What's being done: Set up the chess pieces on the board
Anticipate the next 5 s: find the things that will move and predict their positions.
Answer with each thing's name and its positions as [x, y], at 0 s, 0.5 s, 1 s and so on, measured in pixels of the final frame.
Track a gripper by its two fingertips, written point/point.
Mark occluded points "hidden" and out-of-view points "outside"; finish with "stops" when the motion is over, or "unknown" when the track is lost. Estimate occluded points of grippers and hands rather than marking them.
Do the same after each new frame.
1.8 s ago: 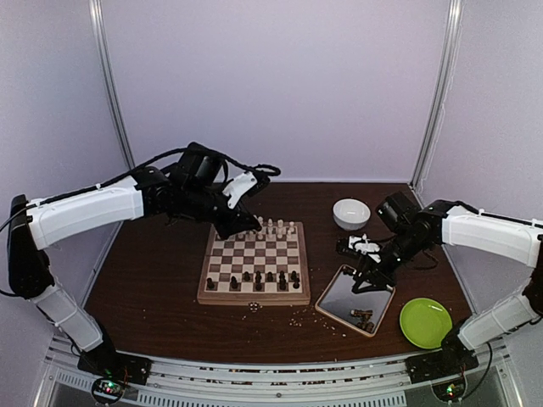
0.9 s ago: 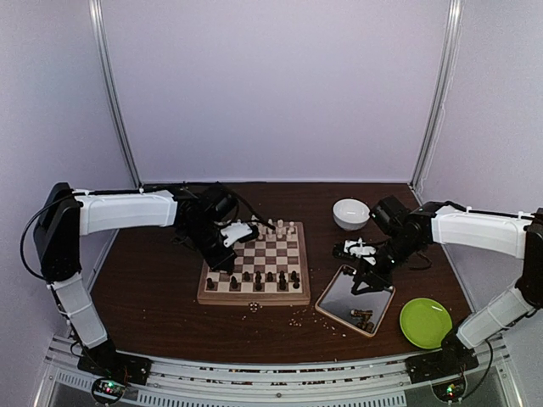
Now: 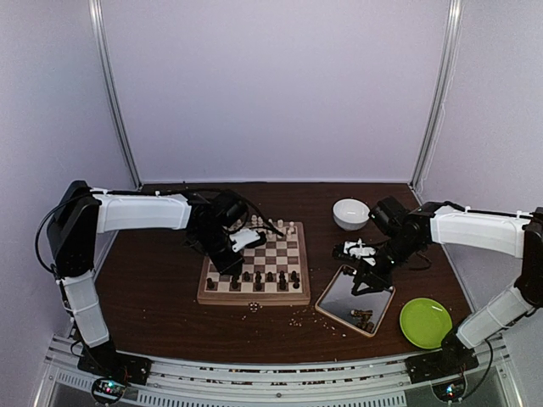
tall dark chess piece: [361, 314] [361, 314] [361, 314] [361, 314] [361, 314] [357, 312] [352, 312] [353, 312] [353, 312] [352, 311] [349, 295]
left gripper: [232, 276]/[238, 275] [231, 275]/[243, 272] [238, 231]/[247, 225] [283, 251]/[291, 245] [288, 250]/[297, 244] [290, 252]/[298, 246] [291, 252]/[299, 246] [289, 255]/[298, 249] [287, 258]/[296, 253] [286, 260]/[294, 254] [283, 267]/[291, 262]
right gripper: [351, 291]/[355, 295] [351, 291]/[355, 295] [367, 286]/[371, 291] [373, 309]/[377, 314] [368, 312]/[373, 317] [364, 311]/[369, 317] [359, 306]/[364, 312] [357, 306]/[362, 312] [354, 307]/[359, 311] [352, 306]/[357, 310] [351, 294]/[354, 299]

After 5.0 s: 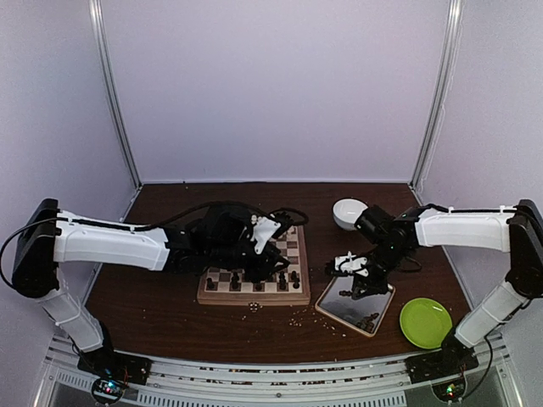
tall dark chess piece: [349, 293] [345, 266] [342, 264] [340, 262] [324, 254] [263, 265] [251, 273] [246, 279] stops
left gripper: [283, 268]/[290, 263] [315, 270]/[319, 265] [328, 267]/[333, 261] [336, 264]/[339, 260] [325, 256]/[328, 252] [260, 264]/[265, 261] [248, 272]/[254, 269] [244, 279]/[250, 276] [244, 282]/[251, 280] stops
right gripper: [351, 293]/[354, 298] [344, 270]/[347, 274] [342, 268]/[345, 273] [341, 266]/[344, 272] [344, 267]/[350, 271] [354, 259]/[359, 264] [356, 260]/[361, 265] [356, 262]/[361, 267] stops

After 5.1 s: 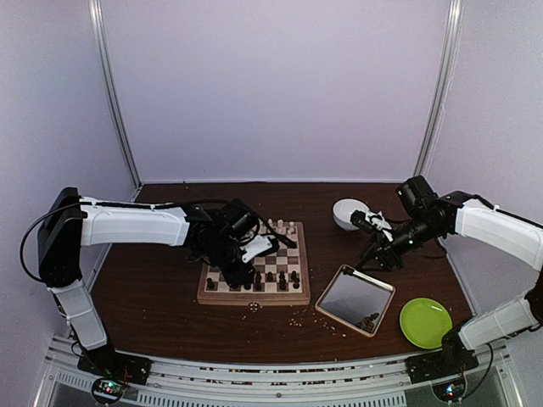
dark chess bishop: [371, 318] [371, 318] [371, 318] [371, 318] [367, 317] [363, 311] [344, 294] [337, 292] [335, 294] [335, 294] [335, 286]
left gripper: [243, 283]/[255, 279] [259, 262]/[269, 257] [285, 257]/[292, 251] [305, 272]/[312, 267] [300, 271]/[307, 266] [295, 276]/[303, 270] [293, 275]/[301, 270] [292, 276]/[299, 271] [290, 277]/[298, 272] [289, 279]/[297, 274] [293, 279]/[301, 274]
right gripper: [356, 266]/[361, 271] [368, 279]/[373, 284] [378, 296]/[381, 301] [374, 314]/[379, 320] [369, 312]/[374, 318] [365, 307]/[369, 311] [348, 291]/[352, 294] [341, 290]/[345, 293] [340, 293]/[344, 297] [339, 294]/[343, 297] [337, 286]/[341, 289]

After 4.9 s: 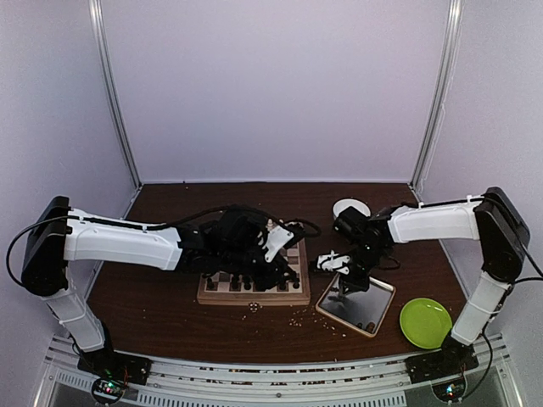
dark chess bishop: [336, 293] [333, 272] [330, 269] [327, 267] [299, 268] [270, 269] [266, 275] [269, 280] stops
left gripper: [288, 280]/[297, 275] [307, 276]/[313, 270] [324, 270]/[328, 264] [325, 268]/[328, 264] [296, 269]/[301, 265] [267, 270]/[274, 267] [263, 276]/[270, 273] [266, 281]/[272, 279] [267, 283]/[274, 281] [266, 285]/[276, 282] [263, 263]/[273, 258]
right gripper: [339, 293]/[343, 296] [334, 273]/[337, 277] [332, 271]/[335, 274] [330, 269]/[335, 273] [336, 269]/[341, 274] [342, 270]/[347, 275] [344, 270]/[349, 275] [345, 271]/[350, 276] [347, 273]/[352, 278] [348, 274]/[353, 279] [352, 280]/[357, 285]

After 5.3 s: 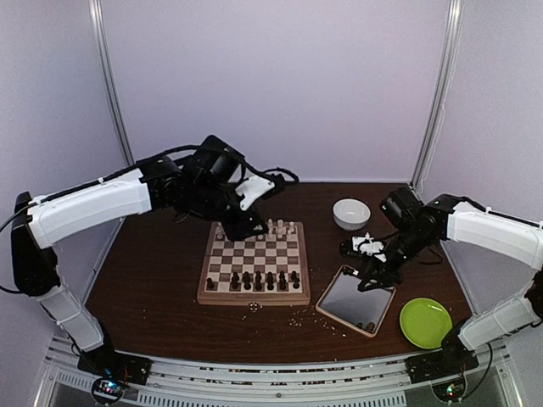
dark chess pawn: [360, 325] [360, 325] [360, 325] [359, 324] [351, 314] [334, 267] [282, 251] [280, 260] stops
left gripper: [260, 235]/[268, 229] [236, 224]/[245, 217] [232, 220]/[241, 213] [233, 220]/[241, 213] [234, 221]/[243, 214] [230, 219]/[239, 212] [216, 206]/[224, 199] [216, 205]/[223, 198] [224, 216]/[233, 209] [260, 245]/[270, 240] [275, 259]/[284, 255]
right gripper: [357, 287]/[361, 292] [362, 316]/[367, 321] [358, 326]/[365, 330] [357, 324]/[362, 328] [351, 311]/[356, 314] [332, 266]/[337, 268] [279, 249]/[283, 251] [277, 258]/[282, 260] [307, 249]/[312, 253] [337, 254]/[343, 258] [347, 256]/[353, 261]

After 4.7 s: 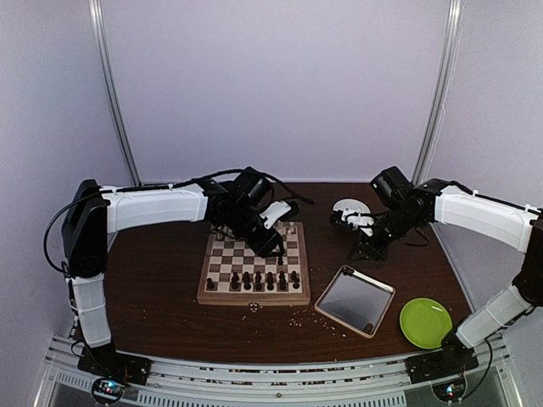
dark chess pawn: [280, 260] [280, 260] [278, 260] [269, 260] [239, 271] [226, 276] stops
left gripper: [274, 256]/[284, 252] [276, 260]/[284, 257] [275, 261]/[281, 259] [266, 262]/[272, 260] [236, 273]/[242, 270] [223, 277]/[229, 275] [223, 275]/[230, 272] [226, 258]/[233, 254] [229, 241]/[237, 236] [255, 248]/[262, 242] [254, 254]/[262, 248]
right gripper: [348, 256]/[354, 260] [347, 257]/[353, 261] [347, 257]/[353, 261] [347, 259]/[353, 263] [345, 265]/[350, 268] [343, 268]/[350, 272] [344, 272]/[351, 275] [356, 286]/[361, 290] [367, 300]/[371, 305] [368, 322]/[373, 327] [365, 326]/[371, 331]

